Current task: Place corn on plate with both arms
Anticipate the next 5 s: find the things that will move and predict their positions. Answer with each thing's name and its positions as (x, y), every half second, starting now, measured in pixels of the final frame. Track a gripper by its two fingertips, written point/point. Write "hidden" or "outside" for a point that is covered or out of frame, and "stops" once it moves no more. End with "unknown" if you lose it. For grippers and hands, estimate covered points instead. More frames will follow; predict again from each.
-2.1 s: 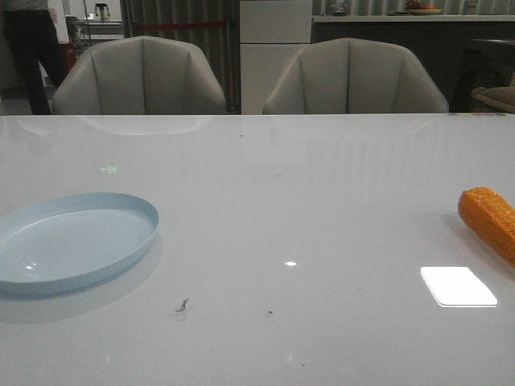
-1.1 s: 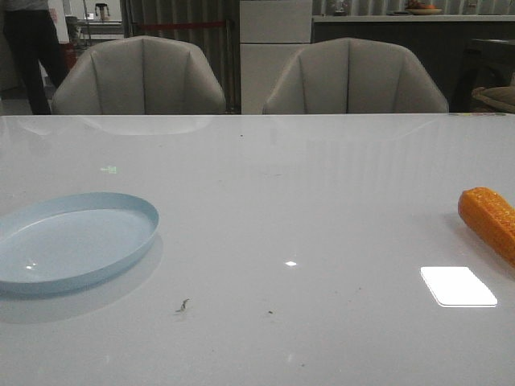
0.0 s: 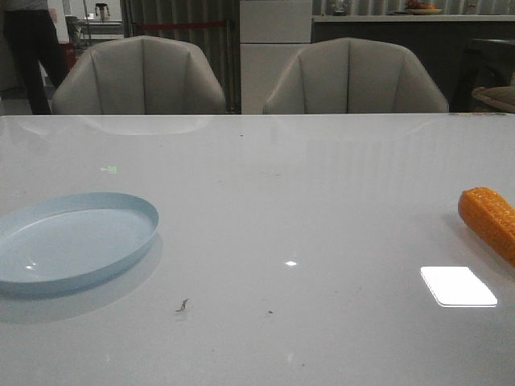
light blue plate: (66, 242) (66, 242) (66, 242) (64, 241) (62, 241) (73, 214) (92, 172) (171, 177) (282, 208) (287, 240) (286, 244)
robot's left gripper: outside outside outside outside outside outside (2, 201)/(13, 200) (107, 112)/(117, 109) (220, 179)/(230, 178) (209, 227)/(228, 227) (209, 145)/(236, 147)

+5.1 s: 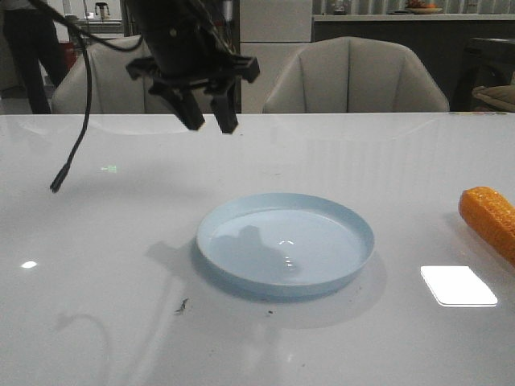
orange corn cob: (498, 227) (498, 227) (498, 227) (498, 227) (498, 227) (502, 227) (464, 206) (404, 174) (345, 149) (297, 226) (298, 227)
robot's left gripper: (205, 126)/(231, 129) outside outside outside outside outside outside outside outside stops
robot's right gripper: outside outside outside outside (499, 147)/outside (490, 222)/outside (488, 237)/outside (460, 181)/(503, 180) (314, 151)/(351, 145) (266, 240)/(303, 228) (253, 185)/(297, 174)

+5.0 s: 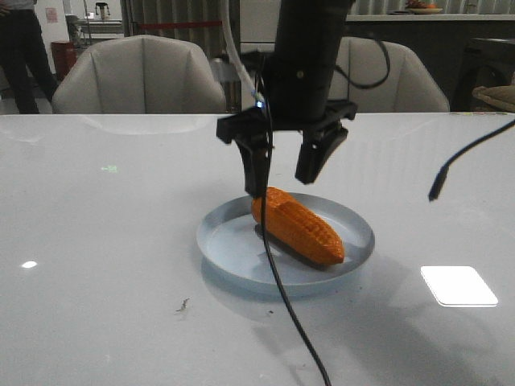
robot's right gripper: (256, 202)/(299, 190) outside outside outside outside outside stops

